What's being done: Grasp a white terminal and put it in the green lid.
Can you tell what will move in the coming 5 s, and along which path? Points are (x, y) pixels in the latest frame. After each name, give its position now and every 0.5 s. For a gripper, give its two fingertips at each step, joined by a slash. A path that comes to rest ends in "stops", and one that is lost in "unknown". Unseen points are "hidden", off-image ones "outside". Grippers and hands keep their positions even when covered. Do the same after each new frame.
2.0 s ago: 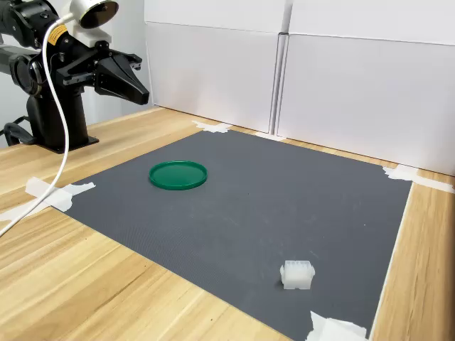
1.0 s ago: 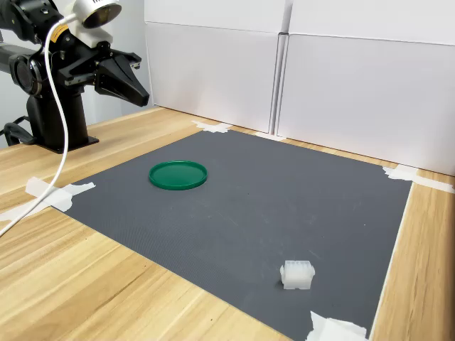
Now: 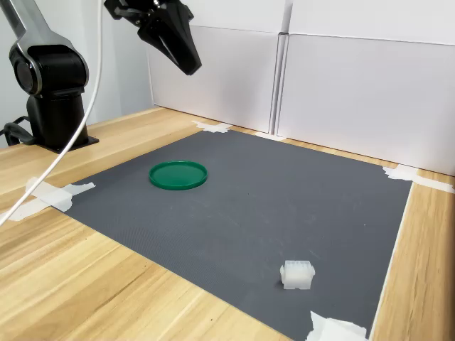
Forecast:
gripper: (194, 72)/(194, 72) (222, 94)/(222, 94) (248, 91)/(248, 92) (257, 112)/(250, 118) (239, 126)/(233, 140) (271, 133)/(277, 148) (293, 178)/(305, 205) (287, 211)/(305, 246) (289, 235)/(310, 274) (288, 247)/(307, 288) (288, 256)/(308, 299)

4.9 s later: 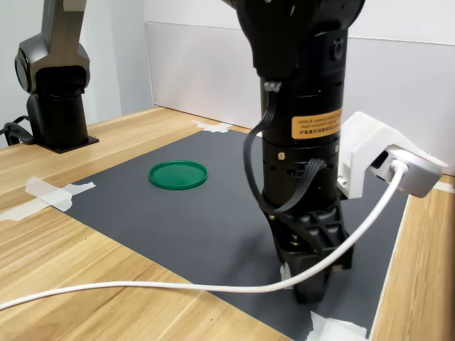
white terminal connector: (297, 275) (296, 275) (294, 241) (291, 157) (287, 73) (238, 62) (216, 84) (193, 106) (195, 150) (232, 175) (232, 175)
gripper: (288, 256)/(308, 298) (294, 267)/(304, 289) (293, 271)/(296, 279) (315, 202)/(318, 208) (290, 79)/(293, 80) (239, 67)/(242, 67) (186, 106)/(187, 108) (182, 120)/(183, 122) (181, 118)/(186, 124) (181, 117)/(188, 125) (205, 108)/(211, 111)

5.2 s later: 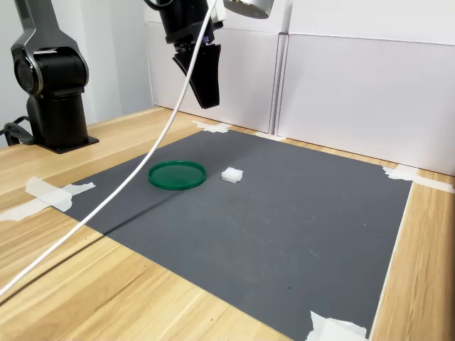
white terminal connector: (232, 175) (232, 175) (232, 175) (232, 175) (232, 175) (236, 170) (243, 163) (244, 155) (223, 140) (202, 125) (185, 117)
gripper: (210, 106)/(211, 106) (214, 124)/(214, 124) (226, 127)/(242, 135) (222, 146)/(240, 158) (218, 157)/(236, 172) (220, 166)/(239, 180) (220, 170)/(235, 183) (247, 145)/(258, 152) (220, 109)/(230, 114) (190, 111)/(198, 116) (176, 115)/(181, 121)

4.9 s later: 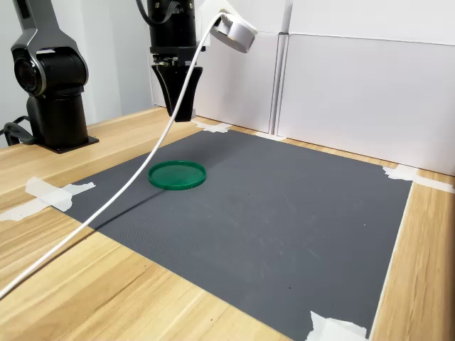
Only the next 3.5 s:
white terminal connector: (186, 113) (183, 135) (181, 156) (179, 169) stops
gripper: (178, 114)/(184, 119) (159, 131)/(165, 139) (164, 141)/(170, 149) (165, 140)/(175, 153) (192, 119)/(196, 120) (224, 26)/(223, 26) outside (137, 51)/(137, 51)

